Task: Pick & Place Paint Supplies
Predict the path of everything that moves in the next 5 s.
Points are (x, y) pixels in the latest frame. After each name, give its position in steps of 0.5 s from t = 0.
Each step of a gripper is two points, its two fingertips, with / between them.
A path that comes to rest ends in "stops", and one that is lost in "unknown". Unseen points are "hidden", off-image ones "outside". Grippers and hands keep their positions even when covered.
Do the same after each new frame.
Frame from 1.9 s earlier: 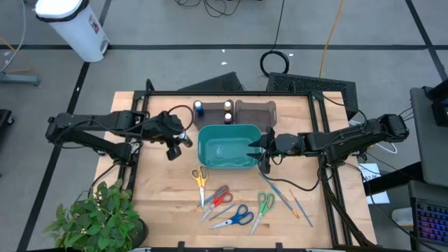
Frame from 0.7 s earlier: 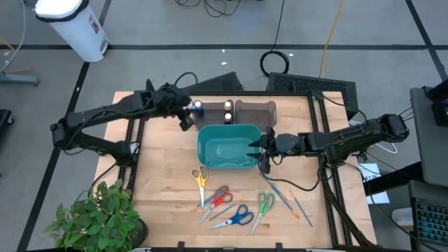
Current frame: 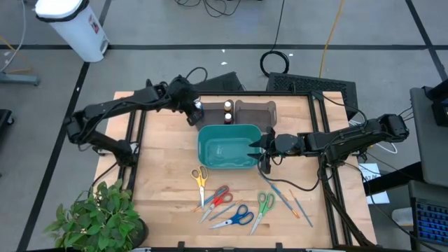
dark paint bottle with white cap: (199, 109) (199, 115) (198, 118) stops
robot's left gripper: (197, 105)/(199, 109) (199, 110)/(202, 115) (199, 112)/(202, 117) (198, 113)/(201, 119) (197, 110)/(201, 117) (192, 100)/(197, 108) (183, 98)/(187, 107) (180, 116)/(180, 126) (177, 126)/(177, 136) (176, 130)/(176, 140) (175, 127)/(175, 137)
robot's right gripper: (248, 153)/(250, 145) (248, 153)/(250, 145) (248, 153)/(250, 145) (248, 153)/(250, 145) (248, 153)/(250, 145) (248, 153)/(250, 145) (248, 153)/(249, 145) (248, 153)/(249, 145) (248, 157)/(249, 149) (249, 178)/(247, 169) (281, 187)/(284, 180)

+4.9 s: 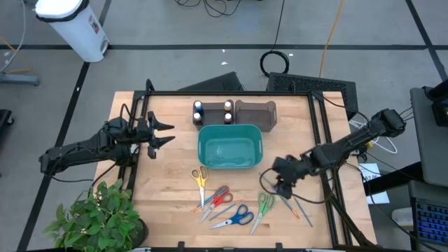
thin blue paintbrush: (301, 208) (301, 208) (301, 208) (301, 208) (302, 208) (303, 208) (300, 206) (291, 197) (281, 183) (273, 171) (267, 160)
robot's right gripper: (275, 186)/(277, 179) (288, 191)/(292, 184) (289, 192)/(293, 185) (292, 191)/(294, 188) (293, 191)/(294, 190) (294, 191)/(294, 191) (290, 188)/(290, 188) (282, 181)/(282, 181) (277, 173)/(277, 173) (273, 162)/(273, 162) (265, 153)/(265, 153)

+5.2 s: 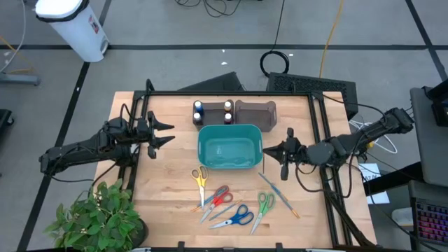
thin blue paintbrush: (264, 156) (264, 138) (263, 120) (262, 114) (260, 116) (258, 118) stops
robot's right gripper: (264, 149)/(264, 149) (263, 134)/(263, 134) (262, 115)/(262, 115) (268, 96)/(268, 96) (265, 94)/(265, 94) (260, 99)/(260, 99) (260, 103)/(260, 103) (259, 103)/(260, 102) (256, 106)/(260, 100) (253, 136)/(253, 127) (258, 175)/(255, 165)

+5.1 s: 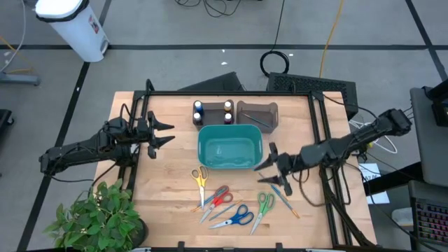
thick blue paintbrush: (285, 201) (285, 201) (285, 201) (286, 200) (290, 198) (291, 197) (291, 197) (291, 195) (291, 193) (290, 193) (281, 196)
robot's right gripper: (258, 179)/(255, 169) (270, 191)/(272, 183) (285, 199)/(287, 192) (285, 198)/(287, 192) (286, 197)/(288, 191) (298, 204)/(301, 198) (307, 203)/(310, 197) (308, 199)/(308, 198) (308, 201)/(308, 201) (303, 200)/(303, 200) (293, 203)/(293, 203)

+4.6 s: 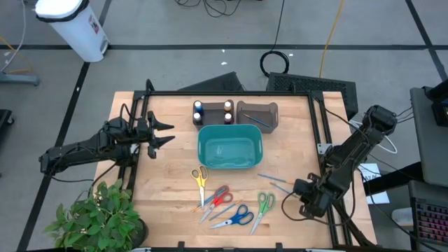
thick blue paintbrush: (289, 193) (279, 197) (270, 198) (263, 195) (257, 190) (253, 183) (250, 175) (248, 167) (246, 157) (245, 147) (246, 136)
robot's right gripper: (302, 200)/(302, 200) (290, 203)/(290, 203) (275, 202)/(275, 202) (267, 196)/(267, 196) (258, 189)/(258, 189) (252, 183)/(252, 183) (250, 176)/(250, 176) (248, 168)/(248, 168) (247, 158)/(247, 158) (245, 149)/(245, 149) (245, 136)/(245, 136)

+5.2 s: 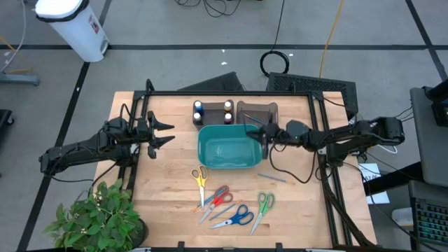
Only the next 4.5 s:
thick blue paintbrush: (246, 132) (248, 121) (252, 115) (259, 110) (265, 111) (267, 114) stops
robot's right gripper: (245, 132)/(245, 132) (247, 122)/(247, 122) (250, 115)/(250, 115) (259, 111)/(259, 111) (270, 110)/(270, 110) (270, 117)/(270, 117) (269, 119)/(269, 119) stops

